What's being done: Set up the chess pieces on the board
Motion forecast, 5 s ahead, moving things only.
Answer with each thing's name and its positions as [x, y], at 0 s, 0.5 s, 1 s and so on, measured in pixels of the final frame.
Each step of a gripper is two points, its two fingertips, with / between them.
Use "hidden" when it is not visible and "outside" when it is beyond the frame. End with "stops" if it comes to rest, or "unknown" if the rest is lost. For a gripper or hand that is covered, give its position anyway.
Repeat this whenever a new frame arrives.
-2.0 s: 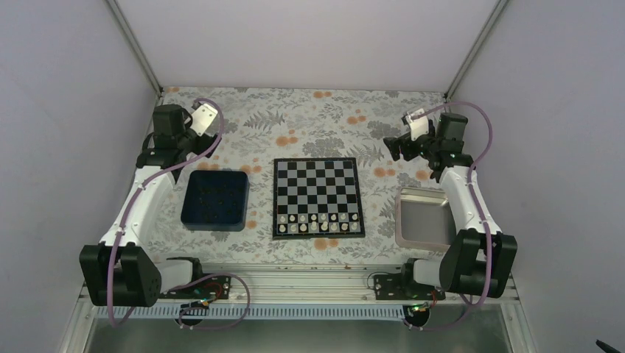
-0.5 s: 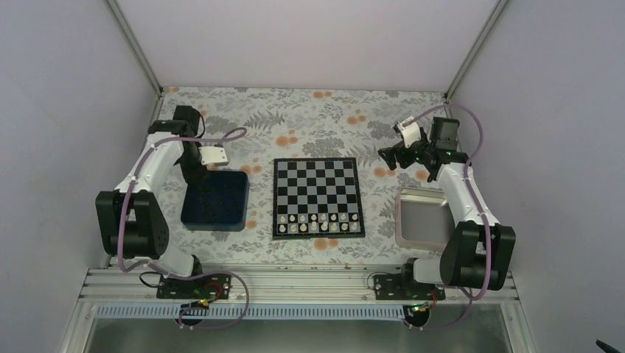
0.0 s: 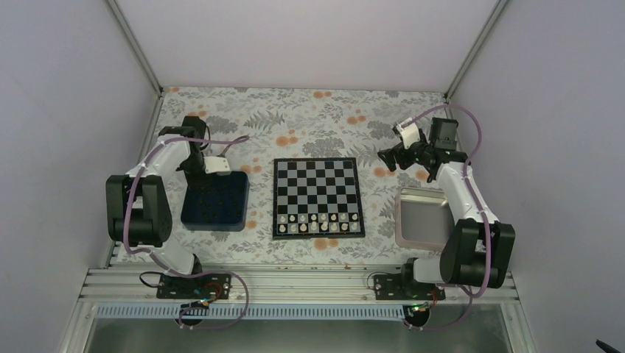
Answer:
black chess king: [204, 189] [204, 189] [204, 189] [201, 181] hidden hidden hidden [318, 160] stops
robot's left gripper: [201, 178]/[204, 189] [198, 179]/[201, 190] [197, 184]/[200, 190] [198, 175]/[200, 179] [237, 137]/[238, 141] [309, 137]/[309, 140] [319, 150]/[318, 153] [320, 155]/[320, 158] [321, 160]/[320, 163] [320, 157]/[319, 167] [274, 133]/[276, 150]

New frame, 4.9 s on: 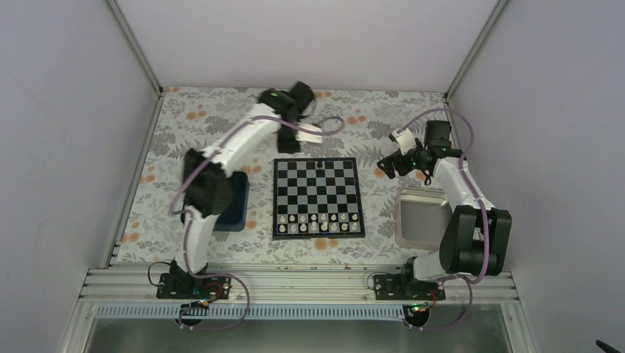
black chess bishop: hidden [214, 199] [214, 199] [214, 199] [214, 199] hidden hidden hidden hidden [291, 167] hidden
robot's left gripper: [292, 138]/[292, 153] [226, 176]/[229, 193] [220, 186]/[224, 201] [217, 192]/[220, 205] [219, 197]/[220, 200] [220, 176]/[221, 179] [267, 145]/[267, 148] [291, 150]/[291, 153] [297, 158]/[298, 161] [293, 159]/[293, 167] [290, 153]/[290, 162]

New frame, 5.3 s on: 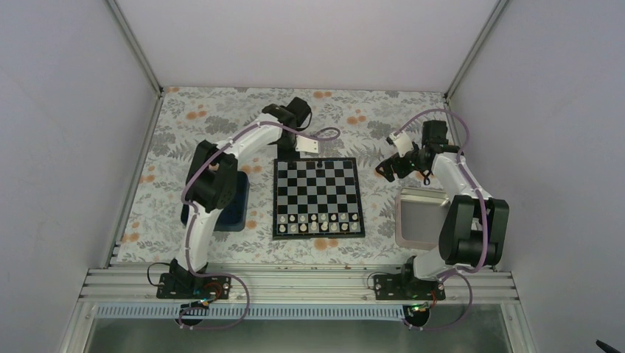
robot's left gripper: [292, 153]/[292, 161] [291, 159]/[291, 163] [295, 156]/[295, 158] [303, 160]/[303, 162] [302, 162]/[302, 165] [304, 155]/[304, 163] [256, 145]/[258, 160] [205, 172]/[211, 187] [200, 176]/[207, 189] [205, 184]/[209, 193] [207, 188]/[208, 190]

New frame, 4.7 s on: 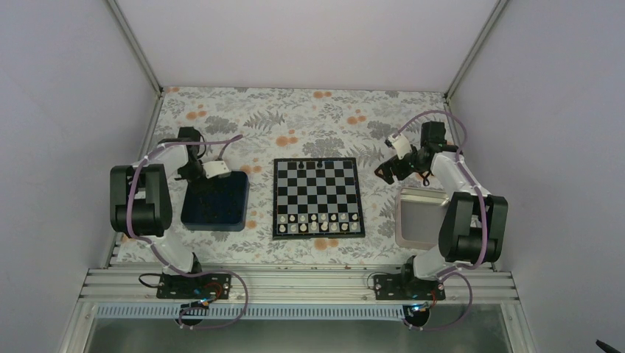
black chess rook: [199, 188] [198, 186] hidden hidden [281, 165] stops
robot's left gripper: [206, 187]/[209, 192] [205, 184]/[206, 186] [237, 145]/[237, 148] [280, 156]/[280, 159] [285, 162]/[285, 166] [285, 164]/[285, 168] [285, 165]/[286, 167] [284, 164]/[284, 166] [282, 163]/[282, 165] [280, 161]/[280, 169] [259, 140]/[261, 154]

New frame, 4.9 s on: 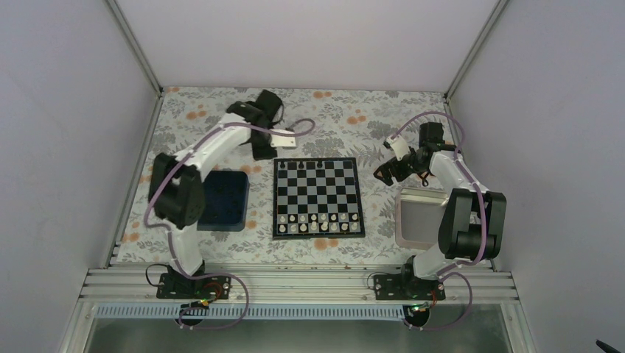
black chess knight: hidden [197, 201] [197, 201] [197, 201] [197, 201] [197, 201] [197, 201] [197, 201] hidden hidden [291, 158]
robot's left gripper: [268, 144]/[270, 158] [211, 171]/[217, 184] [200, 190]/[207, 202] [194, 193]/[201, 203] [196, 196]/[201, 204] [199, 198]/[201, 201] [200, 198]/[202, 202] [201, 200]/[202, 202] [199, 177]/[200, 179] [258, 133]/[258, 135] [294, 147]/[295, 149]

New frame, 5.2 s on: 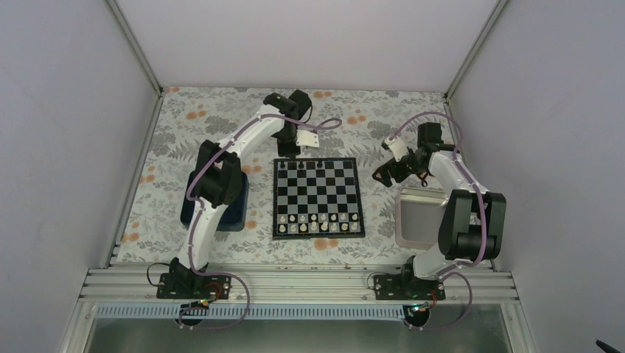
small black chess piece: hidden hidden hidden [208, 191] [208, 191] [208, 191] [208, 191] [208, 191] [215, 172] [257, 166] [270, 164]
robot's left gripper: [292, 155]/[292, 157] [290, 162]/[290, 165] [283, 143]/[284, 153] [232, 148]/[237, 164] [208, 179]/[215, 193] [207, 178]/[214, 191] [210, 181]/[216, 192] [213, 187]/[214, 189] [217, 157]/[218, 159] [289, 137]/[290, 140] [271, 135]/[274, 145]

